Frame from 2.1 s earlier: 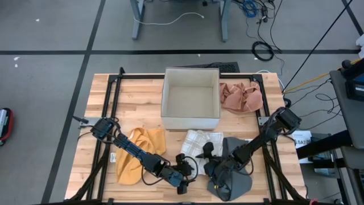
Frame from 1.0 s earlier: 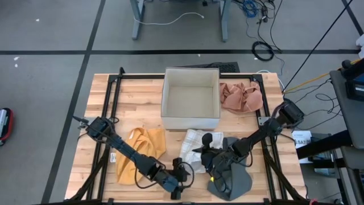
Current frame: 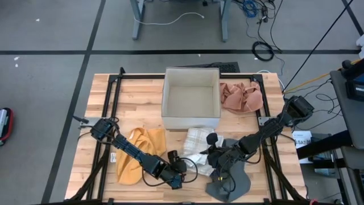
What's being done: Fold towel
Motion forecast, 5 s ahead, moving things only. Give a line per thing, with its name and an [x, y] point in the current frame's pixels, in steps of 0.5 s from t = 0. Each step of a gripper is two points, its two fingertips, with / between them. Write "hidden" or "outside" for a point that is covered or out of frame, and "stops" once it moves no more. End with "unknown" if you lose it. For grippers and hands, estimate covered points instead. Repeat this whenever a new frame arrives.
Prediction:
white checked towel: [200, 151] [203, 154] [205, 157] [206, 159] [205, 158] [202, 159] [199, 159] [199, 158] [200, 157] stops
dark gray towel: [229, 171] [229, 174] [229, 176] [230, 176] [228, 177] [226, 177] [224, 177] stops
robot's left gripper: [182, 165]/[183, 175] [182, 166]/[183, 177] [186, 168]/[186, 179] [193, 156]/[194, 167] [191, 152]/[191, 162] [182, 157]/[183, 167] [185, 155]/[185, 166] [187, 155]/[187, 166] [187, 154]/[187, 164] [189, 157]/[188, 167] [188, 172]/[186, 183]
robot's right gripper: [200, 154]/[200, 154] [209, 165]/[209, 165] [210, 169]/[210, 169] [212, 173]/[208, 168] [214, 160]/[212, 154] [207, 154]/[206, 148] [208, 153]/[207, 147] [201, 151]/[200, 145] [200, 150]/[200, 144] [208, 175]/[204, 169] [206, 183]/[200, 172]

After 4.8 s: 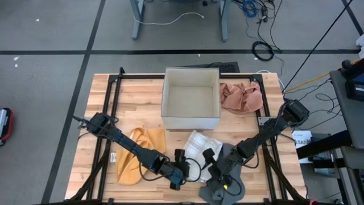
white checked towel: [201, 155] [200, 153] [200, 150] [201, 148] [202, 146] [203, 145] [200, 142] [197, 139] [197, 133] [200, 124] [204, 117]
dark gray towel: [224, 176] [221, 174] [219, 173] [217, 173] stops
robot's left gripper: [190, 166]/[188, 177] [188, 171]/[185, 182] [191, 163]/[189, 173] [193, 166]/[191, 176] [194, 157]/[193, 166] [193, 161]/[193, 162] [194, 154]/[194, 155] [191, 133]/[191, 134] [197, 112]/[197, 113] [200, 107]/[200, 108] [198, 103]/[199, 104]
robot's right gripper: [207, 181]/[201, 171] [204, 179]/[199, 169] [199, 171]/[198, 168] [196, 166]/[196, 166] [196, 163]/[196, 163] [200, 164]/[199, 162] [207, 166]/[204, 155] [212, 163]/[210, 153] [211, 162]/[209, 152] [211, 156]/[212, 146] [219, 138]/[225, 128]

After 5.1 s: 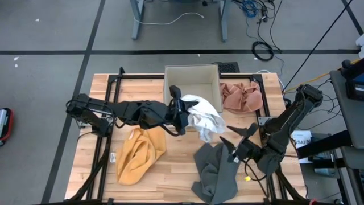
white checked towel: [205, 116] [205, 99] [198, 85] [200, 88] [198, 92] [191, 97] [187, 98] stops
robot's left gripper: [199, 102]/[199, 103] [199, 83]/[199, 85] [195, 72]/[195, 73] [200, 75]/[199, 76] [193, 83]/[193, 84] [188, 84]/[185, 91] [188, 83]/[184, 89] [197, 92]/[194, 101] [199, 138]/[195, 147] [198, 146]/[196, 154] [196, 148]/[194, 156]
robot's right gripper: [221, 136]/[227, 126] [223, 135]/[230, 125] [225, 139]/[232, 129] [225, 139]/[232, 129] [225, 139]/[231, 129] [224, 138]/[231, 128] [225, 137]/[231, 127] [224, 140]/[229, 130] [226, 155]/[226, 144] [234, 157]/[235, 147] [234, 158]/[237, 149]

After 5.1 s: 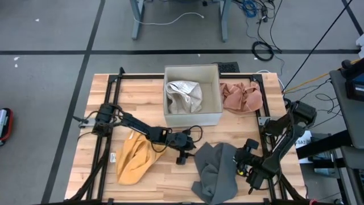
dark gray towel: [216, 173] [216, 172] [216, 170] [213, 162] [201, 136] [199, 140] [197, 138] [193, 138] [193, 143] [200, 155] [201, 158]
robot's left gripper: [196, 149]/[195, 156] [198, 151]/[197, 158] [197, 154]/[197, 156] [194, 142]/[194, 142] [178, 128]/[178, 128] [167, 125]/[167, 125] [163, 118]/[163, 118] [161, 115]/[161, 115] [161, 115]/[161, 115] [163, 118]/[163, 118] [166, 119]/[166, 119]
robot's right gripper: [235, 157]/[238, 149] [234, 155]/[236, 152] [233, 151]/[233, 151] [235, 143]/[235, 143] [237, 133]/[237, 133] [242, 142]/[242, 142] [233, 148]/[234, 141] [232, 148]/[233, 144] [236, 162]/[236, 162] [238, 179]/[238, 178] [214, 172]/[213, 162]

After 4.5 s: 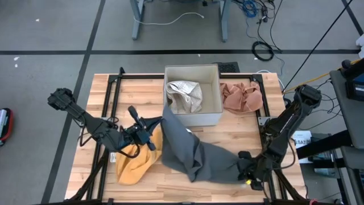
dark gray towel: [200, 155] [201, 158] [202, 161] [202, 161] [203, 162] [204, 164] [202, 168] [198, 161] [195, 149] stops
robot's left gripper: [163, 118]/[163, 118] [166, 119]/[166, 119] [168, 121]/[168, 121] [168, 121]/[168, 121] [168, 122]/[168, 122] [168, 141]/[168, 142] [147, 167]/[147, 167] [149, 136]/[149, 136] [160, 110]/[160, 110] [164, 105]/[164, 105] [168, 121]/[168, 121]
robot's right gripper: [238, 179]/[238, 178] [214, 172]/[213, 162] [199, 167]/[199, 158] [196, 162]/[197, 156] [198, 161]/[198, 161] [225, 172]/[225, 172] [255, 171]/[255, 171] [250, 145]/[250, 145] [248, 129]/[248, 129] [248, 122]/[248, 122] [248, 127]/[248, 127]

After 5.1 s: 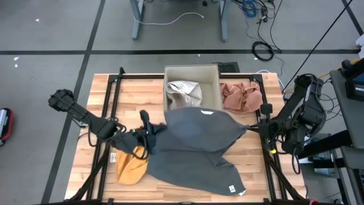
dark gray towel: [195, 151] [195, 158] [195, 166] [194, 168] [194, 168] [193, 168] [193, 168] [194, 168] [195, 166] [196, 164] [198, 155]
robot's left gripper: [168, 129]/[168, 129] [160, 159]/[160, 159] [159, 183]/[159, 183] [165, 189]/[164, 196] [167, 169]/[167, 177] [163, 135]/[165, 142] [157, 146]/[158, 152] [162, 153]/[162, 153] [162, 164]/[162, 164] [160, 160]/[160, 160] [164, 141]/[164, 141]
robot's right gripper: [247, 128]/[247, 128] [245, 159]/[245, 159] [235, 188]/[235, 188] [236, 195]/[233, 188] [236, 188]/[232, 180] [229, 174]/[227, 166] [228, 174]/[226, 166] [221, 161]/[221, 153] [218, 148]/[219, 142] [217, 149]/[217, 149] [225, 137]/[225, 137]

